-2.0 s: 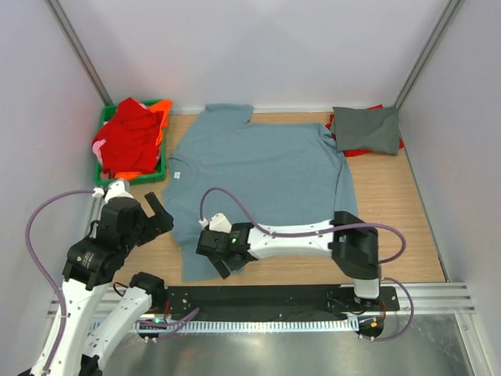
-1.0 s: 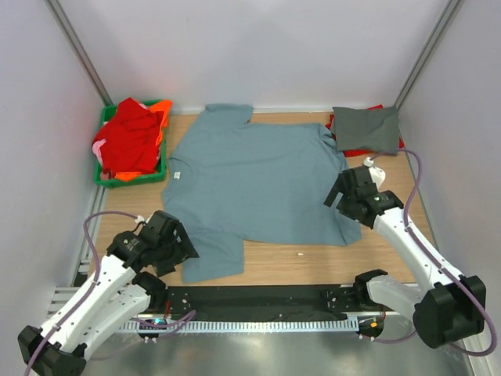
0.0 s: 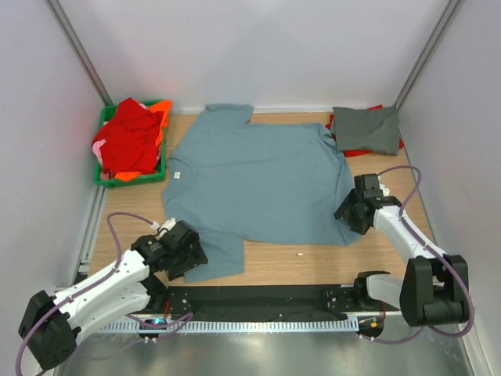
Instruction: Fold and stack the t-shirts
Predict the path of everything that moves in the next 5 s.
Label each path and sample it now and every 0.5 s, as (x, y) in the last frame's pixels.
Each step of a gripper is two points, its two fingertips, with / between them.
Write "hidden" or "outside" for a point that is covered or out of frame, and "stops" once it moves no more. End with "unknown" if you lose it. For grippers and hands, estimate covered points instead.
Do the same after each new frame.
robot's left gripper: (184, 272)/(205, 261) (185, 272)/(205, 260) (187, 270)/(207, 258) (187, 270)/(207, 258) (190, 269)/(209, 257) (192, 274)/(203, 268) (199, 272)/(199, 272) (204, 267)/(204, 267) (199, 269)/(200, 268) (196, 266)/(196, 265) (183, 267)/(184, 266)
robot's right gripper: (337, 218)/(351, 228) (336, 210)/(350, 217) (338, 219)/(339, 220) (357, 212)/(357, 212) (351, 214)/(370, 235) (350, 201)/(368, 222) (333, 224)/(354, 243) (339, 235)/(356, 253) (349, 238)/(354, 244) (342, 235)/(342, 235) (348, 234)/(348, 234)

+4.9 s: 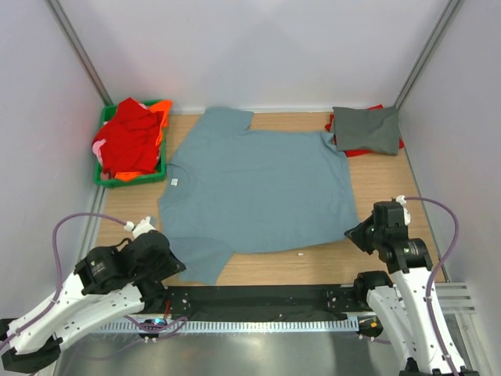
blue-grey t-shirt: (250, 194) (256, 199) (261, 204) (263, 210) (265, 207) stops
robot's left gripper: (184, 266)/(184, 266) (181, 252)/(181, 252) (182, 240)/(182, 240) (197, 227)/(197, 226) (190, 214)/(190, 214) (190, 204)/(190, 204) (188, 192)/(196, 192) (162, 194)/(187, 188) (180, 238)/(194, 229) (178, 249)/(186, 242) (177, 254)/(183, 247)
robot's right gripper: (347, 234)/(347, 234) (360, 239)/(360, 239) (367, 237)/(367, 237) (355, 228)/(355, 228) (355, 221)/(356, 222) (357, 224)/(357, 225) (347, 214)/(361, 230) (349, 182)/(369, 200) (248, 197)/(265, 194) (201, 237)/(214, 227) (208, 236)/(215, 230)

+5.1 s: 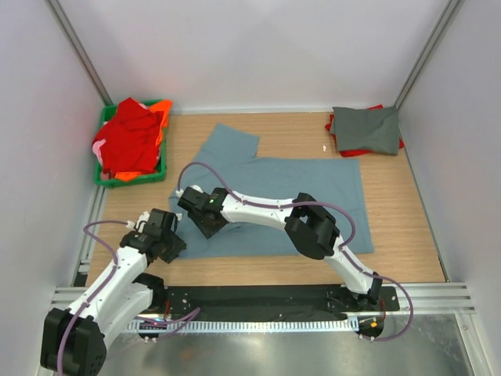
robot's left gripper: (177, 254)/(183, 247) (177, 254)/(182, 248) (177, 253)/(182, 248) (177, 253)/(182, 248) (177, 254)/(185, 244) (186, 215)/(194, 206) (194, 229)/(201, 222) (188, 247)/(195, 240) (184, 182)/(206, 167) (207, 129)/(221, 118) (214, 136)/(224, 127)
robot's right gripper: (209, 235)/(215, 230) (213, 231)/(213, 231) (217, 208)/(217, 208) (236, 191)/(236, 191) (238, 192)/(261, 183) (300, 190)/(326, 196) (311, 219)/(332, 233) (318, 234)/(338, 251) (320, 194)/(343, 209) (311, 182)/(334, 193) (314, 188)/(339, 197)

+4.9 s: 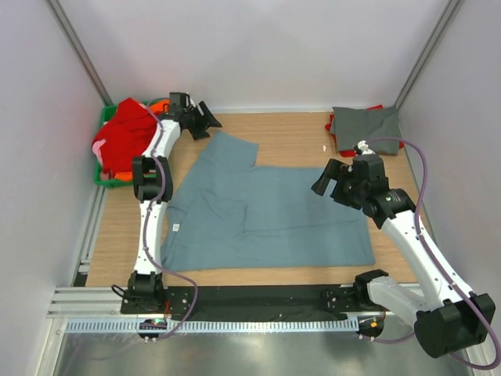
blue-grey t-shirt: (265, 213) (265, 214) (265, 213) (265, 215) (265, 216) (265, 216) (265, 216) (265, 216) (265, 220) (266, 226) (266, 228)
robot's left gripper: (211, 135)/(222, 126) (226, 139)/(227, 139) (217, 130)/(217, 130) (218, 149)/(218, 149) (221, 145)/(221, 145) (218, 145)/(218, 145) (217, 145)/(217, 145) (215, 147)/(215, 147) (202, 157)/(202, 157) (194, 176)/(194, 176) (189, 199)/(190, 199)
robot's right gripper: (314, 187)/(338, 196) (319, 190)/(344, 199) (321, 182)/(346, 192) (329, 177)/(353, 190) (344, 164)/(359, 175) (349, 159)/(361, 166) (352, 168)/(358, 171) (356, 171)/(356, 171) (361, 172)/(361, 172) (363, 188)/(363, 188) (364, 197)/(364, 197)

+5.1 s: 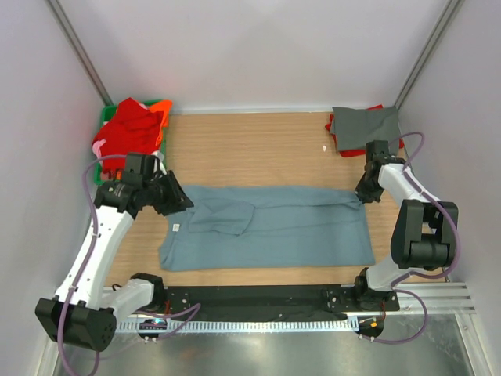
robot's left gripper: (186, 207)/(192, 204) (186, 236)/(195, 229) (185, 228)/(193, 222) (190, 227)/(194, 224) (191, 224)/(192, 223) (189, 223)/(192, 222) (189, 223)/(191, 222) (191, 223)/(191, 223) (183, 211)/(183, 211) (174, 216)/(174, 216) (170, 231)/(178, 226)
robot's right gripper: (363, 201)/(363, 201) (360, 203)/(360, 203) (359, 200)/(359, 200) (358, 199)/(358, 199) (358, 199)/(358, 199) (358, 199)/(358, 200) (357, 200)/(357, 200) (357, 200)/(357, 200) (358, 199)/(358, 199) (361, 203)/(361, 203) (358, 201)/(375, 210)

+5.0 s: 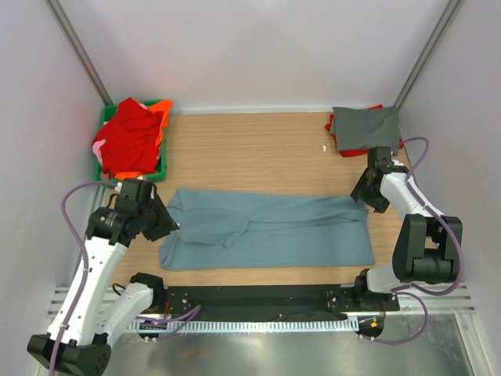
blue-grey t-shirt: (265, 230) (265, 230) (266, 229) (268, 214) (266, 216) (266, 216) (266, 216) (266, 214) (268, 205) (272, 194) (272, 194)
robot's left gripper: (170, 232)/(178, 226) (176, 232)/(193, 220) (189, 236)/(203, 226) (215, 178)/(228, 170) (250, 152)/(270, 143) (203, 127)/(229, 119) (177, 217)/(204, 214) (181, 225)/(207, 223) (185, 227)/(210, 226) (183, 226)/(207, 223) (197, 246)/(218, 238)
robot's right gripper: (358, 201)/(375, 210) (344, 191)/(367, 203) (314, 215)/(336, 222) (285, 229)/(307, 236) (257, 226)/(284, 226) (284, 166)/(311, 170) (286, 140)/(303, 144) (284, 149)/(289, 151) (290, 139)/(290, 139) (283, 128)/(298, 137) (316, 157)/(340, 170)

